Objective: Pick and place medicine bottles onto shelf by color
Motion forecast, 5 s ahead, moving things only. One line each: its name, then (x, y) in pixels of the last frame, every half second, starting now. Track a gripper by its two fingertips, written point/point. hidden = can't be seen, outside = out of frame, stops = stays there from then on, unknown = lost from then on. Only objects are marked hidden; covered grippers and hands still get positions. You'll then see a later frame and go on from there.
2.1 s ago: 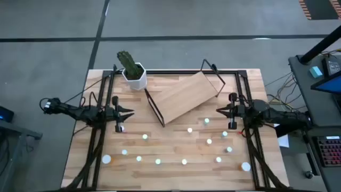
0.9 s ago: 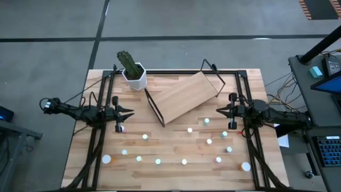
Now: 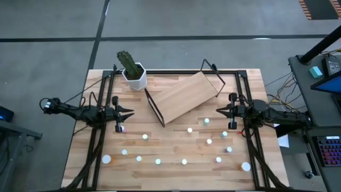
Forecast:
robot's left gripper: (135, 112)/(135, 114) (135, 112)/(135, 114) (135, 112)/(135, 114) (125, 105)/(125, 107) (127, 105)/(126, 106) (125, 99)/(125, 100) (127, 99)/(128, 101) (128, 99)/(128, 101) (128, 99)/(128, 101) (127, 96)/(127, 98) (127, 96)/(127, 98)
robot's right gripper: (214, 112)/(214, 112) (214, 112)/(214, 112) (214, 112)/(214, 112) (215, 111)/(215, 111) (218, 108)/(218, 108) (220, 101)/(220, 101) (216, 99)/(216, 99) (212, 106)/(212, 102) (204, 112)/(204, 106) (198, 123)/(198, 117) (192, 130)/(192, 123)

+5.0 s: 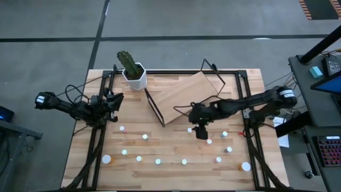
small yellow medicine bottle with white cap: (190, 131) hidden hidden hidden hidden (192, 113) hidden hidden hidden hidden (199, 95)
robot's right gripper: (192, 130)/(192, 123) (190, 134)/(189, 127) (188, 136)/(188, 128) (188, 134)/(188, 130) (188, 133)/(188, 130) (191, 119)/(191, 116) (197, 97)/(199, 94) (197, 95)/(199, 92) (197, 97)/(199, 93) (196, 94)/(199, 88) (196, 106)/(197, 99)

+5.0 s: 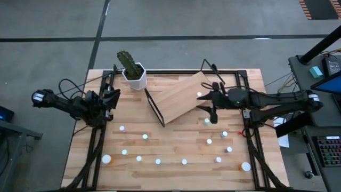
small green medicine bottle with white cap: (145, 138) (145, 138) hidden hidden hidden hidden hidden hidden hidden hidden (166, 138)
robot's left gripper: (126, 93)/(126, 95) (146, 98)/(146, 99) (142, 134)/(144, 135) (147, 144)/(149, 145) (144, 142)/(148, 145) (142, 134)/(149, 139) (141, 133)/(148, 138) (143, 135)/(149, 140) (144, 137)/(147, 139) (148, 150)/(150, 153) (167, 134)/(169, 138)
robot's right gripper: (196, 106)/(197, 99) (206, 111)/(205, 103) stops

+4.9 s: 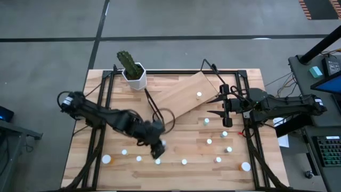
small green medicine bottle with white cap: (163, 144) (171, 125) hidden hidden hidden hidden hidden hidden hidden hidden (169, 97)
robot's left gripper: (163, 141)/(165, 145) (173, 109)/(174, 112) (169, 93)/(171, 95) (170, 91)/(172, 94) (168, 94)/(170, 97) (167, 93)/(170, 95) (167, 94)/(170, 97) (168, 93)/(171, 96) (168, 92)/(171, 96) (172, 115)/(171, 121) (165, 122)/(163, 129)
robot's right gripper: (207, 110)/(206, 104) (207, 111)/(206, 104) (207, 111)/(206, 104) (206, 108)/(206, 101) (206, 108)/(206, 101) (206, 108)/(206, 101) (206, 108)/(206, 101) (206, 108)/(206, 101) (206, 106)/(206, 100) (205, 109)/(205, 103) (202, 119)/(201, 114)

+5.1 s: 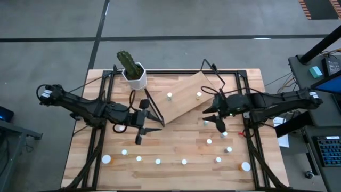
robot's left gripper: (163, 122)/(162, 128) (159, 119)/(158, 126) (157, 112)/(156, 119) (153, 112)/(152, 118) (149, 110)/(149, 116) stops
robot's right gripper: (203, 118)/(203, 113) (208, 120)/(212, 115) (206, 121)/(213, 116) (205, 123)/(210, 118) (205, 123)/(208, 121) (197, 122)/(199, 119) (182, 113)/(183, 110) (175, 105)/(177, 102) (175, 105)/(176, 102) (174, 106)/(176, 102) (175, 104)/(177, 100)

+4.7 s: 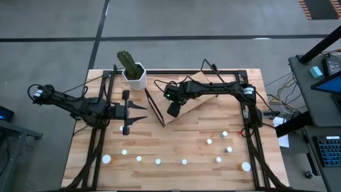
robot's left gripper: (147, 109)/(147, 116) (147, 109)/(147, 116) (149, 110)/(149, 116) (158, 114)/(158, 120) (160, 114)/(160, 120) (160, 112)/(160, 118) (128, 125)/(130, 127) (122, 127)/(128, 130) (118, 127)/(125, 131) stops
robot's right gripper: (174, 106)/(176, 102) (175, 104)/(178, 99) (177, 104)/(178, 101) (180, 102)/(180, 100) (183, 105)/(184, 103) (188, 110)/(188, 108) (194, 108)/(194, 106) (195, 108)/(195, 106) (199, 105)/(198, 103) stops

